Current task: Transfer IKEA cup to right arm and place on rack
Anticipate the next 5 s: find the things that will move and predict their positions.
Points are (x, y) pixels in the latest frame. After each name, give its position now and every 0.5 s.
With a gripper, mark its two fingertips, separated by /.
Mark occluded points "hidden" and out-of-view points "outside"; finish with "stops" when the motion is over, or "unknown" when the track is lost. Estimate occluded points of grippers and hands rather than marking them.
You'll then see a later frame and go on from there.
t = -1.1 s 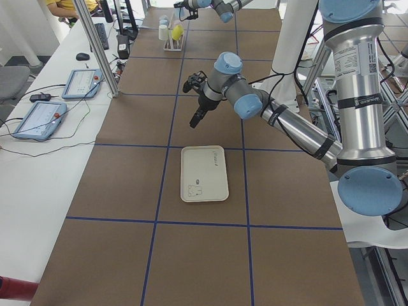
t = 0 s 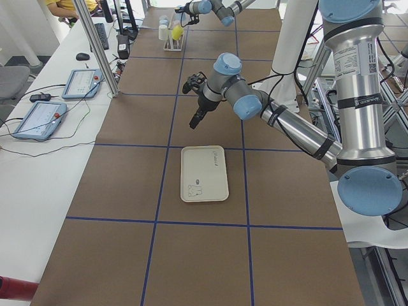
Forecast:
robot's left gripper: (192, 127)/(203, 114) (192, 128)/(203, 115) (192, 128)/(203, 114) (192, 127)/(203, 114) (192, 126)/(203, 113) (189, 128)/(200, 115) (171, 149)/(186, 138) (178, 190)/(189, 173) (191, 221)/(197, 199) (208, 219)/(214, 197) (210, 219)/(217, 197)
robot's right gripper: (182, 8)/(176, 10) (181, 10)/(175, 13) (182, 10)/(174, 14) (180, 9)/(171, 11) outside outside (199, 2)/outside outside outside outside (212, 0)/outside

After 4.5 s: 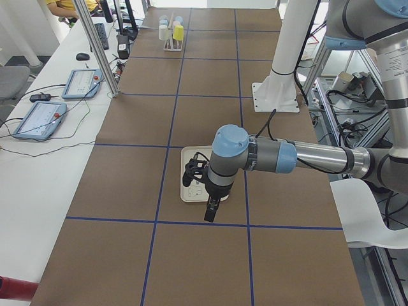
robot's left gripper: (208, 219)/(215, 197) (210, 220)/(217, 197) (215, 223)/(221, 200) (218, 233)/(222, 209) (205, 223)/(213, 201) (203, 222)/(211, 200) (202, 221)/(210, 199) (203, 222)/(211, 200) (204, 223)/(211, 201) (205, 226)/(212, 204) (208, 231)/(215, 208)

